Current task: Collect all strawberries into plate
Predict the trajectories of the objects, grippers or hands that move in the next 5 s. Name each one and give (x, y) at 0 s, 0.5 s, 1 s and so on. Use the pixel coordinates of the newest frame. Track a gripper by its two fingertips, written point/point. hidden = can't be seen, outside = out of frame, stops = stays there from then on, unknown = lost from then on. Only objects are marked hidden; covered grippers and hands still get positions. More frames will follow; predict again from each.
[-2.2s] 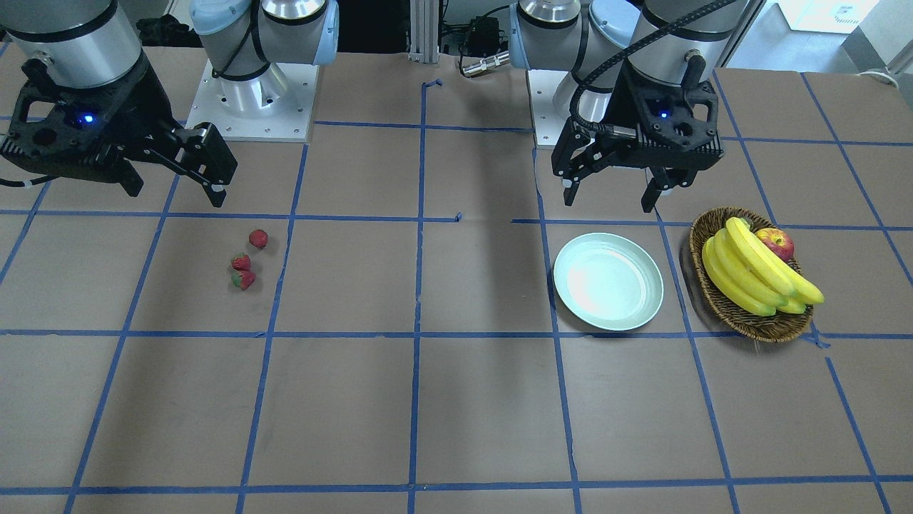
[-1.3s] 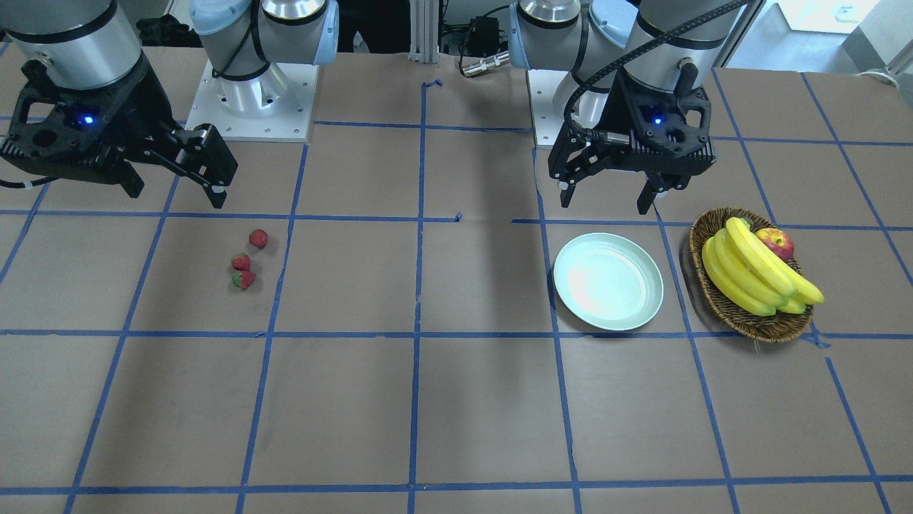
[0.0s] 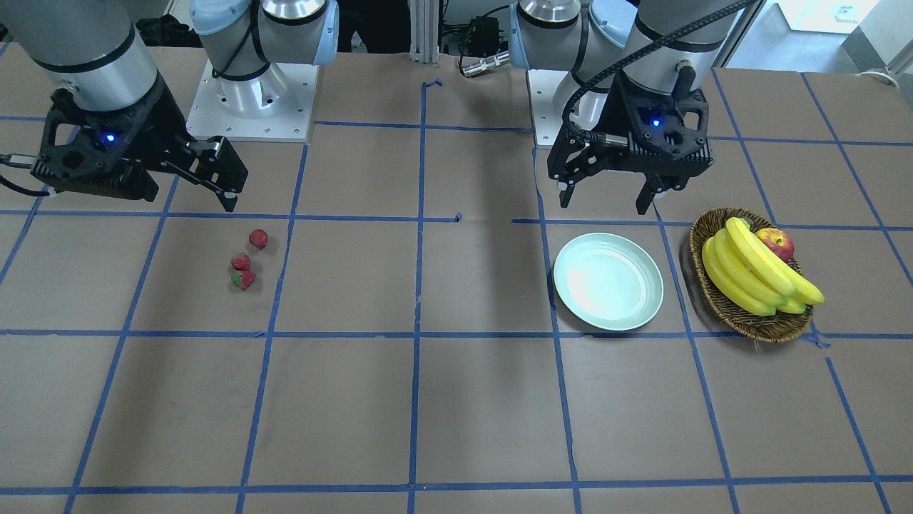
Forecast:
robot's right gripper: (231, 206)/(159, 196) (259, 218)/(197, 209) (284, 233)/(233, 224) (282, 239)/(237, 226) (277, 242)/(236, 228) (266, 241)/(251, 236) (274, 253)/(257, 248) (360, 269)/(342, 267) (406, 279)/(389, 279) (439, 291)/(422, 290) (452, 291)/(420, 290)

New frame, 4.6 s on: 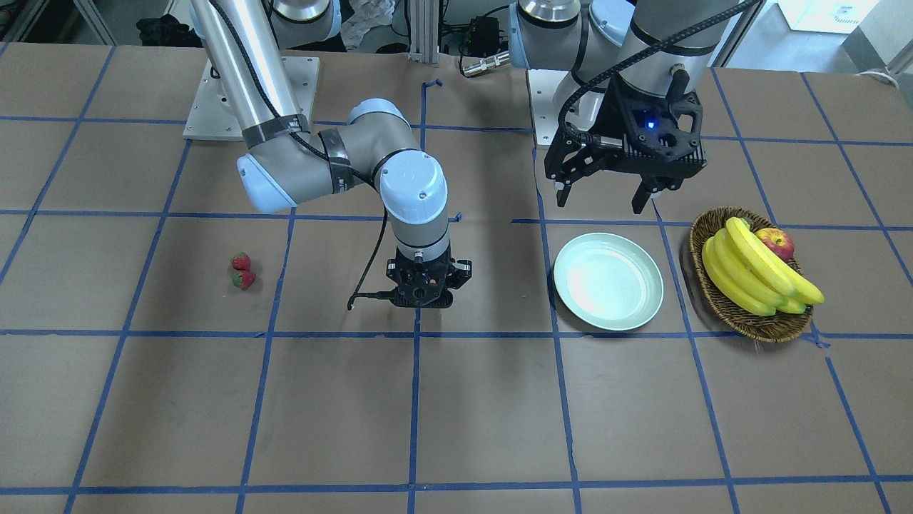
red strawberry with green leaves: (242, 280) (242, 280) (242, 280) (242, 280) (242, 280) (242, 280) (248, 284) (253, 289) (258, 294) hidden hidden
robot's right gripper: (442, 292)/(425, 291) (454, 290)/(417, 289) (407, 295)/(355, 290) (300, 294)/(243, 294) (260, 283)/(206, 285) (270, 271)/(220, 273) (268, 275)/(227, 277) (259, 279)/(236, 280) (265, 291)/(246, 292) (354, 288)/(335, 286) (428, 274)/(410, 272)

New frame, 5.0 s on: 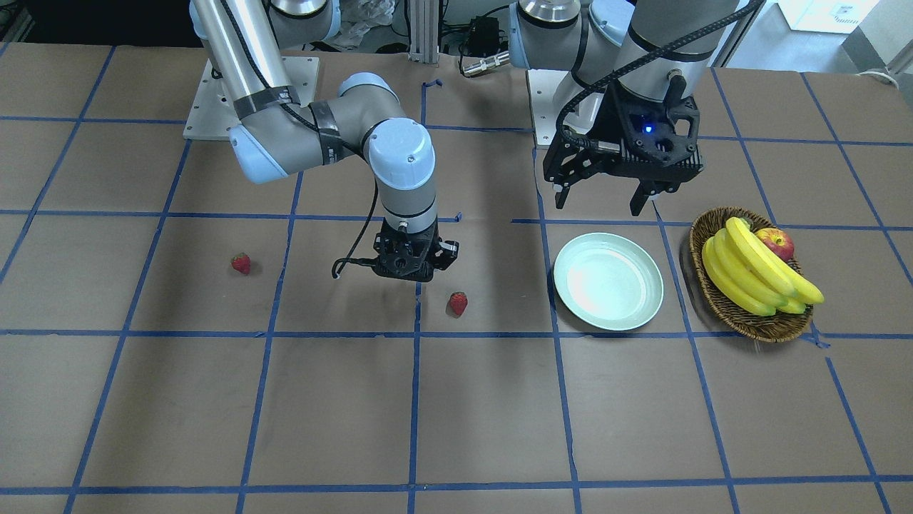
robot's right gripper: (429, 274)/(411, 271) (452, 261)/(435, 259) (458, 261)/(413, 257) (391, 271)/(340, 266) (305, 263)/(251, 265) (262, 253)/(211, 260) (265, 256)/(221, 263) (258, 267)/(238, 270) (287, 286)/(269, 287) (379, 297)/(362, 296) (458, 281)/(441, 280)

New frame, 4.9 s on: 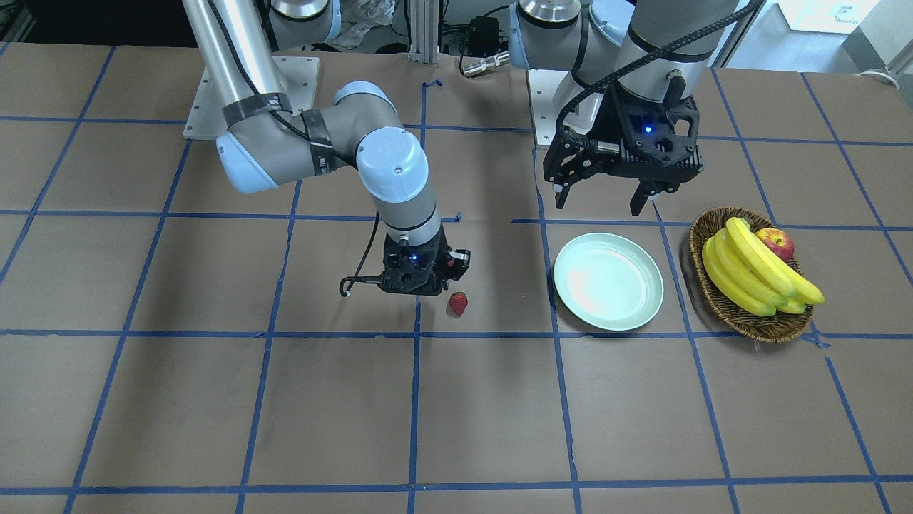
robot's left gripper: (631, 210)/(564, 203) (630, 210)/(563, 204) (625, 209)/(557, 202) (624, 209)/(557, 202) (616, 212)/(551, 204) (590, 212)/(528, 204) (567, 222)/(512, 216) (546, 248)/(496, 244) (529, 266)/(485, 262) (509, 275)/(469, 272) (498, 269)/(472, 268)
robot's right gripper: (443, 285)/(426, 284) (491, 271)/(474, 270) (501, 268)/(473, 267) (492, 265)/(443, 264) (395, 246)/(338, 239) (289, 210)/(221, 197) (247, 184)/(175, 168) stops

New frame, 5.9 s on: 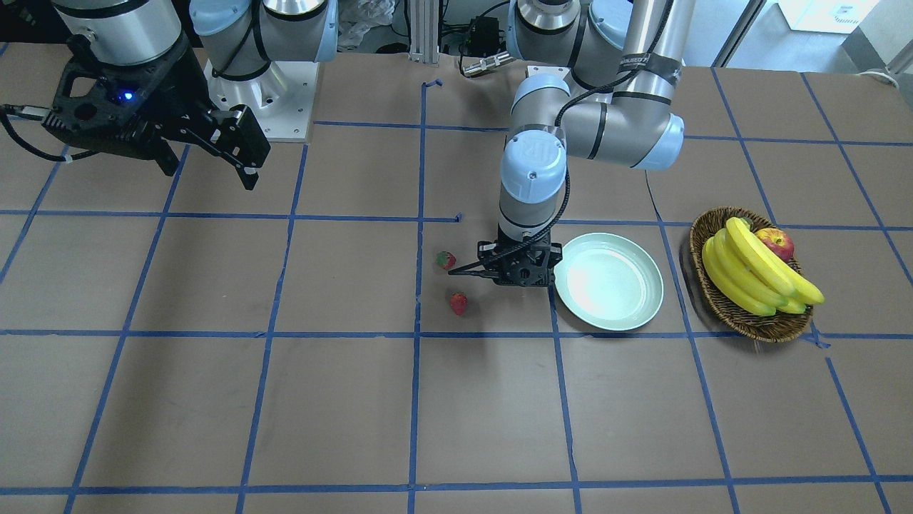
robot's left gripper: (522, 275)/(505, 274) (589, 275)/(571, 274) (598, 272)/(574, 270) (587, 282)/(537, 282) (526, 289)/(478, 293) (488, 303)/(445, 307) (473, 304)/(441, 307) (468, 305)/(451, 306) (517, 291)/(499, 291) (577, 274)/(560, 272) (605, 274)/(586, 271)

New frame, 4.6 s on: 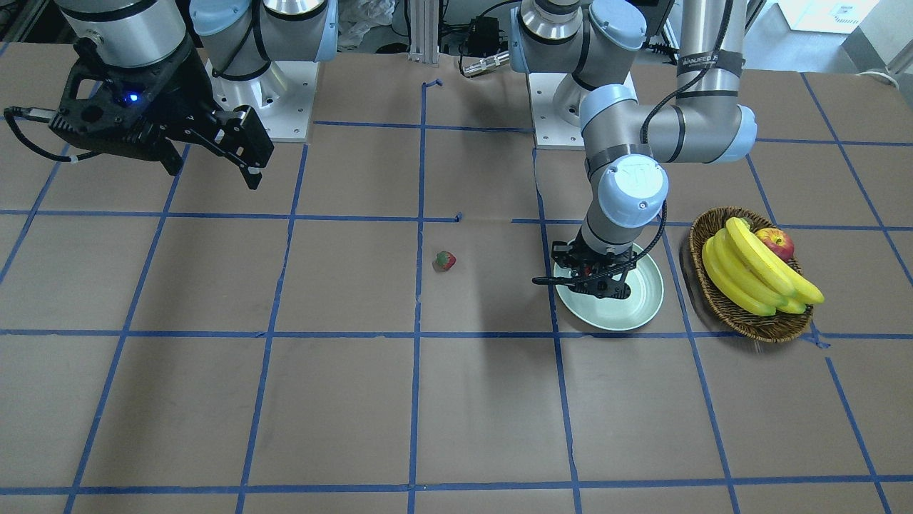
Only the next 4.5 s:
robot's left gripper: (587, 274)/(570, 271) (607, 275)/(585, 271) (598, 279)/(548, 273) (528, 265)/(479, 265) (477, 257)/(431, 261) (467, 259)/(427, 263) (456, 262)/(437, 264) (459, 263)/(441, 265) (503, 271)/(485, 273) (571, 273)/(553, 274)

